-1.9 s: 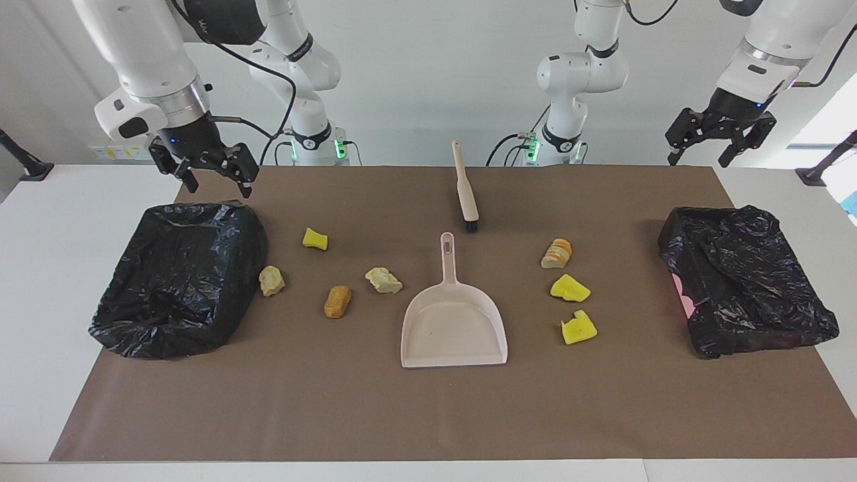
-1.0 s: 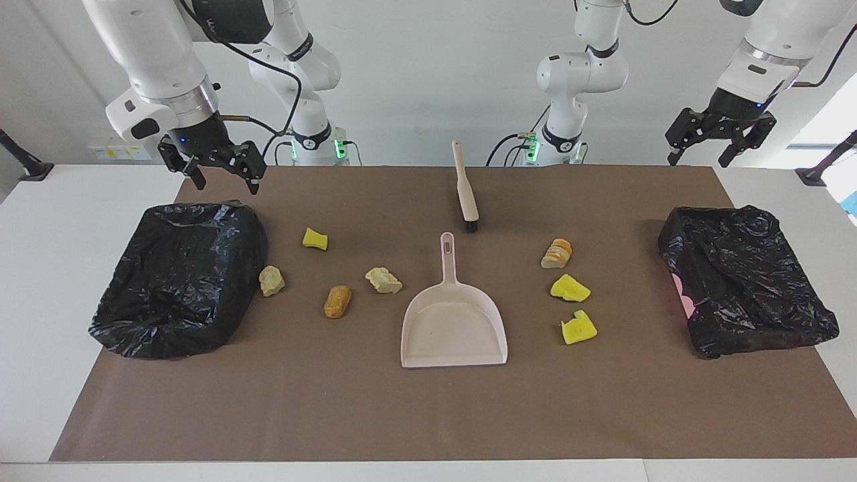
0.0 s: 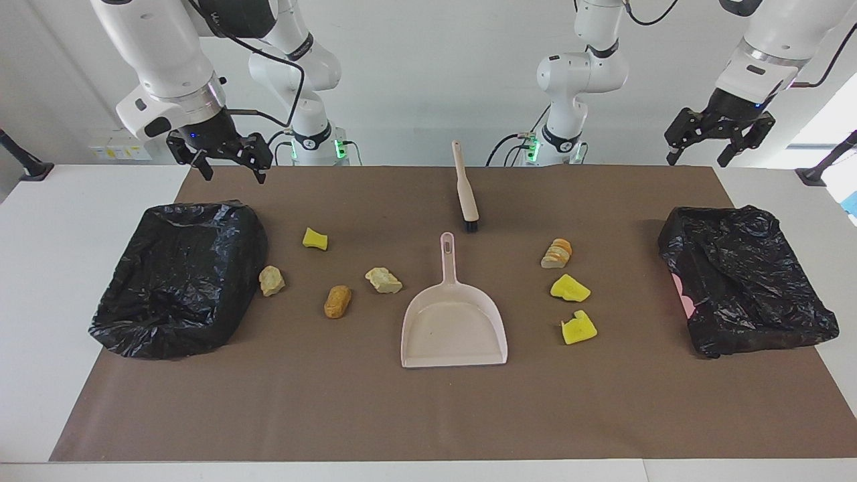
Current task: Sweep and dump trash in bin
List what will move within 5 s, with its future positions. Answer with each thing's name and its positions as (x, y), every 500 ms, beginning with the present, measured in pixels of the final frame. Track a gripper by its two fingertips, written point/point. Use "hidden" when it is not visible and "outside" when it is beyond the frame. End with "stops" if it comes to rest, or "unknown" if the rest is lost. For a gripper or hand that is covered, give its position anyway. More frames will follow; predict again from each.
pink dustpan: (453, 316) (453, 316) (453, 316) (453, 316) (453, 316) (453, 316) (453, 316) (456, 318) (459, 316) (444, 308) (436, 294)
beige hand brush: (466, 191) (466, 191) (466, 191) (466, 191) hidden hidden hidden hidden (466, 192) (469, 192) (494, 196)
robot's left gripper: (675, 161)/(722, 163) (623, 154)/(669, 156) (558, 143)/(599, 143) (499, 152)/(536, 155) (470, 151)/(503, 156) (456, 162)/(487, 164) (447, 171)/(478, 172) (443, 165)/(474, 167) (445, 165)/(472, 167) (456, 166)/(464, 166) (476, 166)/(485, 167)
robot's right gripper: (212, 177)/(260, 180) (247, 193)/(296, 192) (313, 227)/(358, 226) (385, 250)/(426, 249) (431, 265)/(467, 265) (435, 266)/(460, 266) (440, 266)/(453, 266) (439, 265)/(452, 264) (418, 268)/(431, 263) (389, 267)/(399, 259) (376, 270)/(383, 260)

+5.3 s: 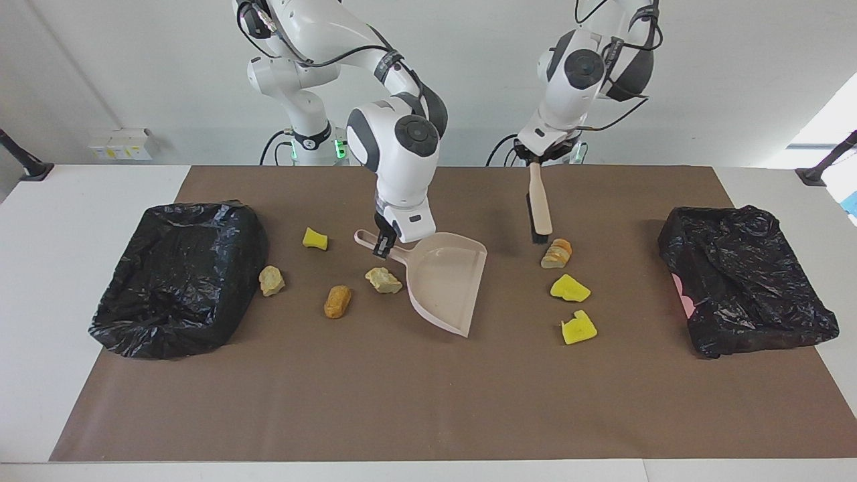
beige hand brush: (538, 202) (607, 225) (638, 246) (621, 254) (577, 257) (538, 261) (521, 261) (519, 263) (585, 276) (613, 304) (610, 309)
striped toy croissant: (557, 253) (557, 253) (557, 253) (557, 253) (551, 254) (529, 251) stops
yellow sponge piece: (570, 288) (570, 288) (570, 288) (570, 288) (566, 289) (528, 292) (509, 292) (496, 292) (505, 293) stops
robot's left gripper: (528, 165)/(537, 165) (596, 184)/(606, 184) (628, 209)/(639, 209) (608, 218)/(618, 218) (557, 226)/(565, 224) (518, 233)/(527, 232) (489, 227)/(498, 227) (504, 228)/(513, 229) (577, 236)/(588, 237) (611, 263)/(623, 265) (615, 272)/(626, 275)
robot's right gripper: (382, 259)/(386, 248) (402, 259)/(405, 248) stops

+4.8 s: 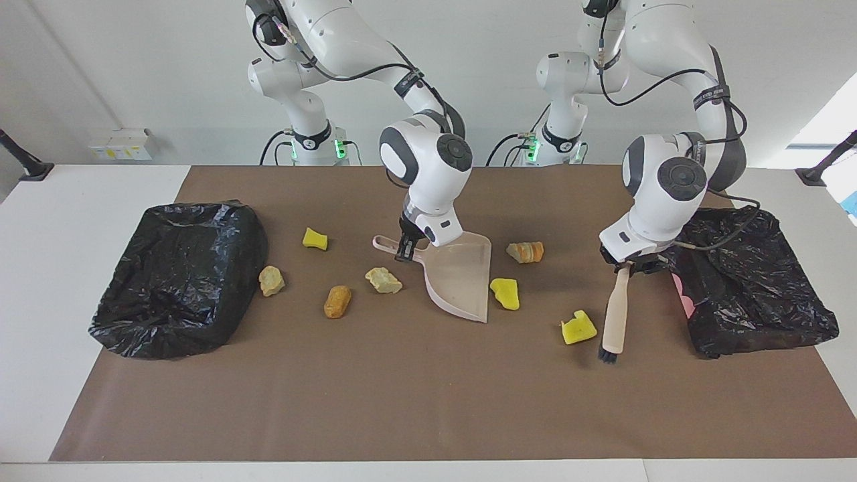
pink dustpan: (450, 272) (449, 269) (449, 269) (449, 269) (449, 269) (450, 267) (451, 262) (452, 257) stops
beige hand brush: (616, 311) (600, 305) (558, 294) (529, 274) (507, 261) (519, 248) (550, 234) (565, 229) (537, 242) (499, 240) (489, 233)
yellow sponge piece: (505, 293) (505, 293) (505, 293) (497, 279) (473, 266) (470, 260) (469, 253) (469, 247) stops
notched yellow sponge piece: (578, 328) (578, 328) (536, 313) (507, 294) (484, 281) (491, 278) (515, 277) (532, 276) (527, 276) (513, 277) (512, 277)
robot's left gripper: (619, 271)/(630, 274) (605, 272)/(616, 275) (567, 260)/(577, 263) (539, 242)/(548, 246) (502, 224)/(511, 227) (518, 213)/(528, 214) (554, 182)/(563, 180) (541, 199)/(550, 196) (519, 213)/(528, 212) (487, 208)/(496, 208) (476, 197)/(486, 198)

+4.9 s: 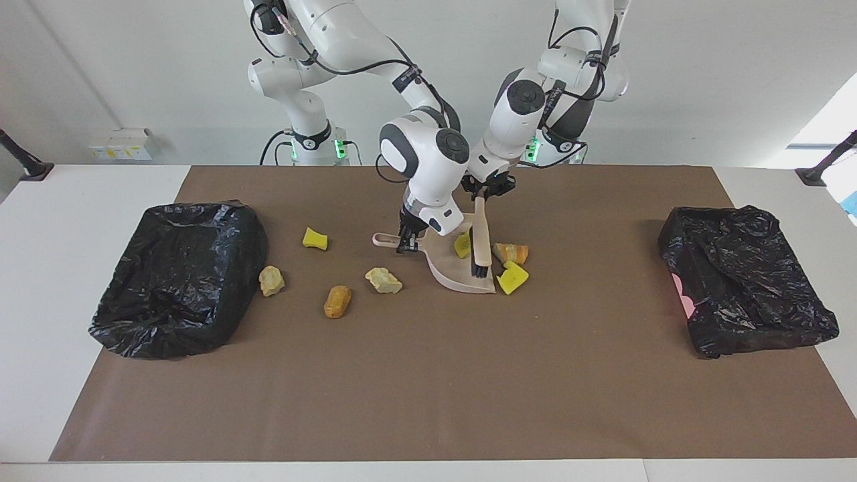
pink dustpan: (451, 253) (450, 252) (450, 252) (450, 252) (450, 252) (446, 252) (436, 253) (396, 258) (327, 264) (239, 261) (156, 254)
beige hand brush: (481, 233) (517, 232) (546, 238) (523, 243) (496, 239) (490, 229) (510, 221) (520, 210) (497, 203) (466, 207) (461, 208)
striped toy croissant: (510, 253) (510, 253) (510, 253) (504, 252) (473, 242) (460, 238) (453, 236) (416, 239) (354, 244) (271, 241) (191, 236)
yellow sponge piece: (467, 244) (467, 242) (467, 242) (467, 242) (447, 244) (437, 245) (427, 246) (387, 251) (319, 257) (232, 253) (148, 243)
notched yellow sponge piece: (512, 277) (512, 277) (512, 277) (504, 278) (479, 275) (453, 268) (441, 268) (401, 273) (332, 281) (242, 280) (151, 271)
robot's left gripper: (474, 199)/(483, 200) (504, 195)/(513, 194) (531, 205)/(539, 204) (510, 212)/(519, 212) (482, 206)/(491, 207) (490, 190)/(499, 193) (507, 184)/(516, 186) (518, 170)/(527, 171) (489, 165)/(498, 165) (453, 177)/(462, 177) (448, 180)/(456, 179)
robot's right gripper: (400, 253)/(401, 243) (400, 250)/(401, 240) (400, 249)/(401, 239) (400, 249)/(401, 239) (400, 249)/(401, 239) (396, 246)/(397, 236) (387, 246)/(388, 236) (341, 254)/(343, 243) (264, 262)/(268, 250) (166, 254)/(173, 242) (76, 236)/(85, 225)

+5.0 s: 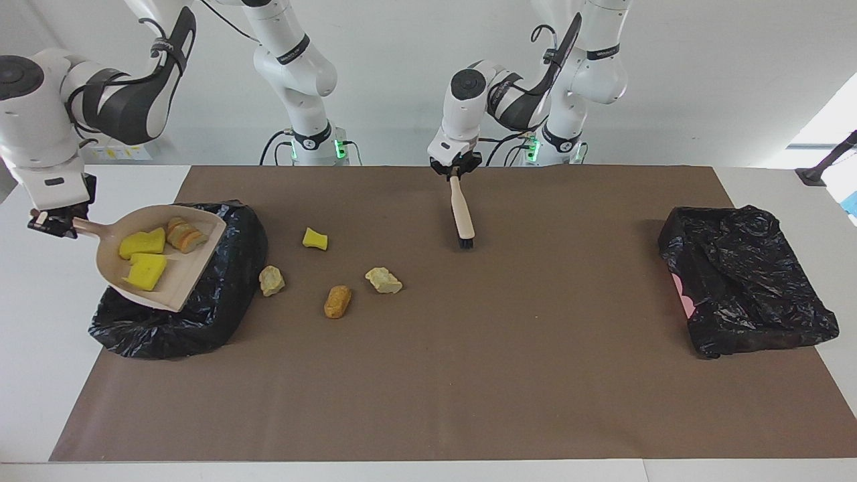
pink dustpan: (150, 253) (139, 248) (117, 230) (99, 215) (87, 211) (71, 199) (132, 220) (215, 238) (314, 268) (381, 291) (439, 309)
yellow sponge piece: (142, 242) (139, 238) (150, 229) (141, 218) (145, 221) (146, 254) (148, 262) stops
notched yellow sponge piece: (145, 270) (147, 268) (168, 260) (169, 274) stops
robot's left gripper: (447, 180)/(456, 179) (446, 183)/(454, 182) (443, 187)/(461, 185) (451, 202)/(479, 196) (490, 226)/(522, 218) (544, 222)/(579, 215) (589, 222)/(626, 212) (632, 219)/(673, 212) (667, 196)/(712, 190) (668, 163)/(716, 162) (667, 165)/(715, 163)
robot's right gripper: (70, 235)/(80, 223) (59, 222)/(68, 210) (35, 200)/(43, 188) (10, 183)/(18, 171) outside outside (46, 186)/(53, 174) (140, 213)/(150, 203) (258, 237)/(268, 229) (346, 242)/(359, 238) (426, 255)/(439, 253)

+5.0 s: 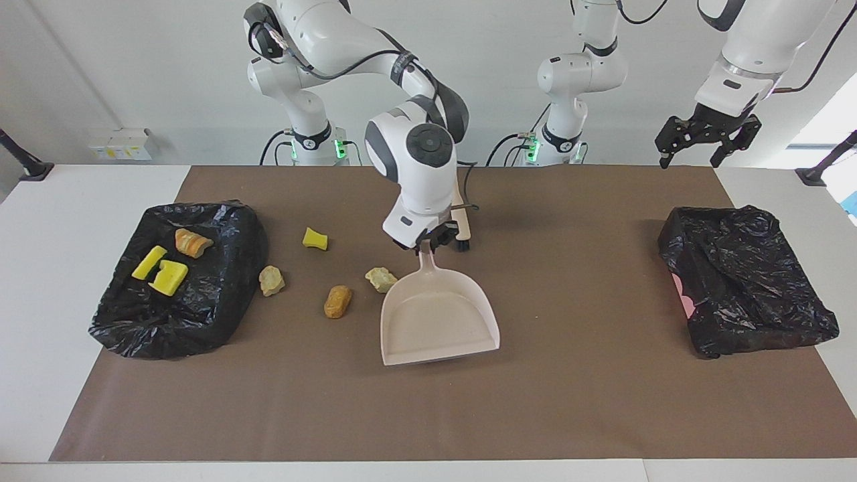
pink dustpan: (437, 308) (468, 321) (470, 328) (470, 328) (470, 328) (470, 328) (470, 328) (470, 328) (470, 328) (470, 327) (468, 318)
beige hand brush: (458, 208) hidden hidden hidden (458, 208) (458, 208) (458, 208) (458, 208) (435, 218) (375, 231) (306, 245)
robot's left gripper: (667, 165)/(715, 163) (666, 165)/(714, 163) (665, 164)/(712, 163) (665, 175)/(711, 173) (611, 215)/(657, 216) (560, 249)/(604, 250) (496, 279)/(536, 278) (462, 281)/(499, 279) (453, 275)/(489, 274) (457, 275)/(477, 274) (468, 265)/(480, 266)
robot's right gripper: (420, 254)/(433, 252) (455, 267)/(468, 266) (451, 275)/(475, 274) (432, 250)/(470, 249) (441, 215)/(476, 213) (438, 184)/(466, 182) (442, 177)/(461, 176) (449, 178)/(458, 178) (435, 183)/(444, 183) (383, 192)/(392, 194) (321, 205)/(330, 209)

